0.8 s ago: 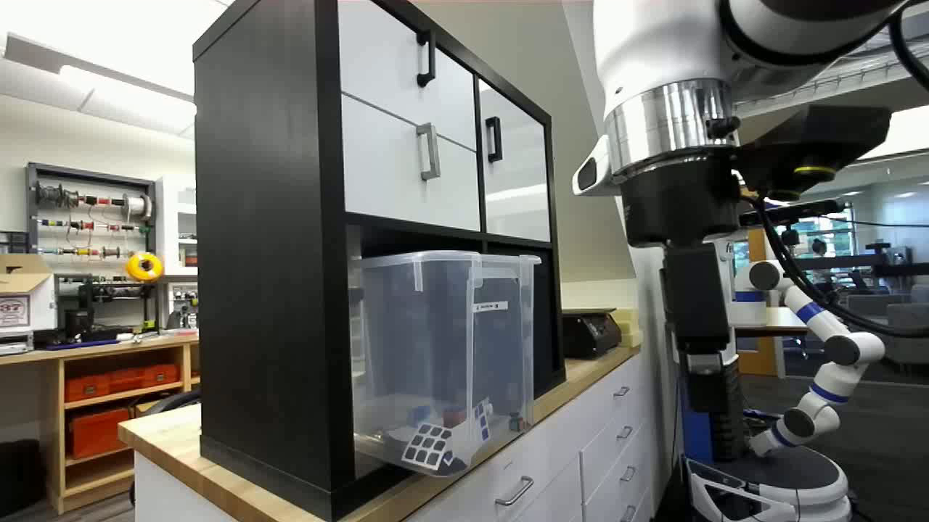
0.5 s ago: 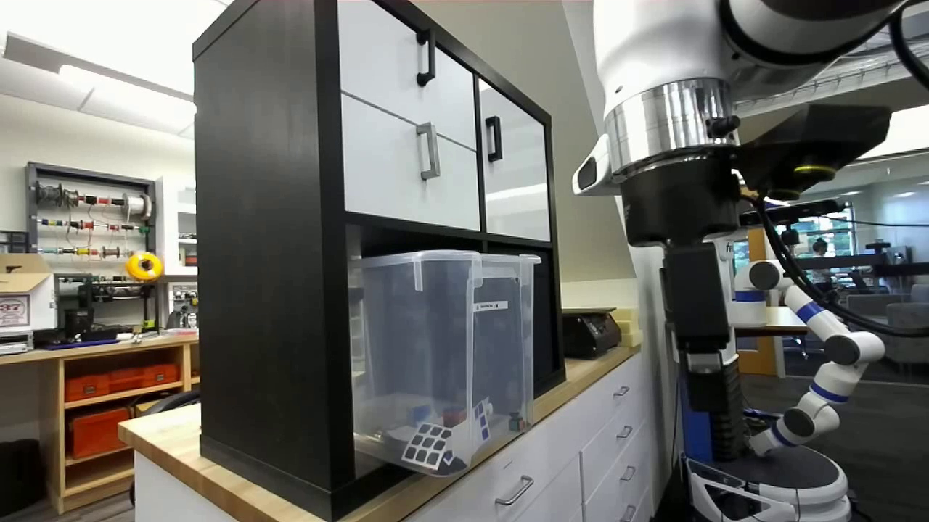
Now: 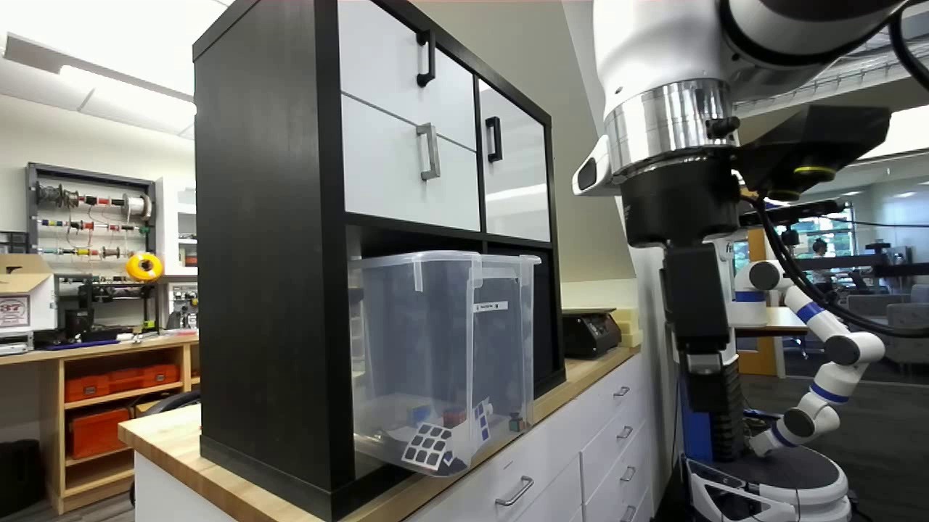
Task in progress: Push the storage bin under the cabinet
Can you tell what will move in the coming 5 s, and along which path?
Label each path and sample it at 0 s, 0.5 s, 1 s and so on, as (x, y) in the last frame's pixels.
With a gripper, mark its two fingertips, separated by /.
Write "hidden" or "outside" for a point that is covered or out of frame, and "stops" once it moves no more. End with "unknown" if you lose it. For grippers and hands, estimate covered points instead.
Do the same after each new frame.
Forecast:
clear plastic storage bin: (433, 358) (433, 358) (433, 358) (433, 358) (433, 358) (427, 358) (414, 358) (398, 357) (389, 357) stops
robot gripper: (707, 410)/(711, 383) (617, 375)/(632, 356) (573, 361)/(596, 344) (532, 348)/(563, 333) (491, 335)/(530, 322) (473, 329)/(513, 319) (457, 329)/(496, 319) (436, 328)/(478, 319) (423, 326)/(466, 319) (420, 313)/(465, 311) (460, 309)/(504, 307)

